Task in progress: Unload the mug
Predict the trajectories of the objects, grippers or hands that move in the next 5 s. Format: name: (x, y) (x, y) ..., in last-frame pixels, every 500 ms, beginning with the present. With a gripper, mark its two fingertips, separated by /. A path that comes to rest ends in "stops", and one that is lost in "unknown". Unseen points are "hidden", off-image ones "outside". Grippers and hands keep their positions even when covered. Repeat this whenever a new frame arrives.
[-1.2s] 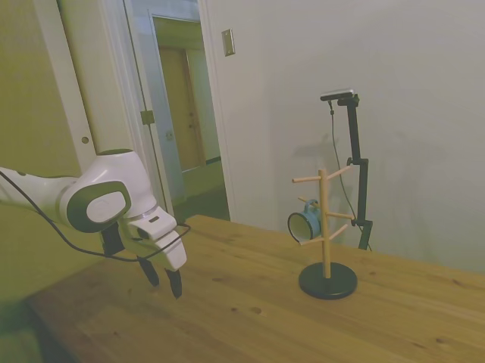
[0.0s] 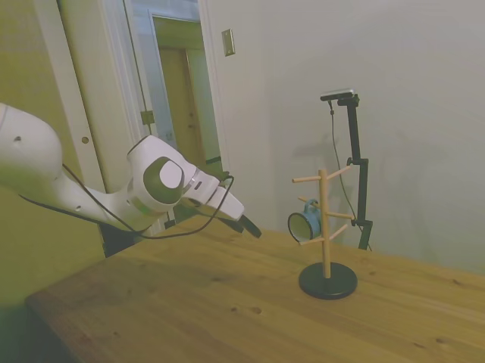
blue enamel mug: (305, 224) (305, 224) (305, 224) (305, 224) (305, 224) (304, 220) (302, 217) (299, 213) (281, 206) (251, 208) (228, 224)
gripper: (259, 234)/(243, 229) (285, 227)/(268, 221) (294, 222)/(278, 217) (307, 224)/(291, 217) (308, 222)/(295, 216) (305, 220)/(298, 217) (299, 218)/(299, 217) (293, 211)/(293, 211) (279, 203)/(279, 203) (243, 205)/(243, 205) (218, 221)/(218, 221)

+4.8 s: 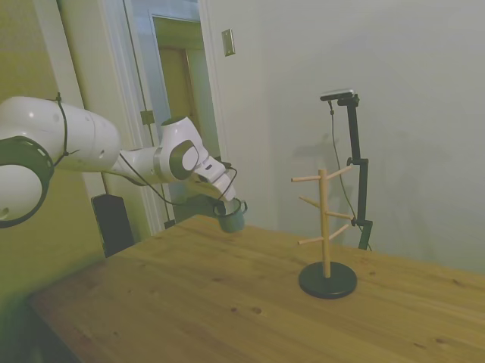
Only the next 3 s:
blue enamel mug: (230, 216) (225, 238) (229, 252) (233, 262) (238, 267) stops
gripper: (223, 213)/(223, 213) (215, 237)/(215, 237) (221, 253)/(221, 253) (224, 260)/(224, 260) (228, 267)/(228, 267) (230, 267)/(230, 267) (235, 260)/(227, 258)

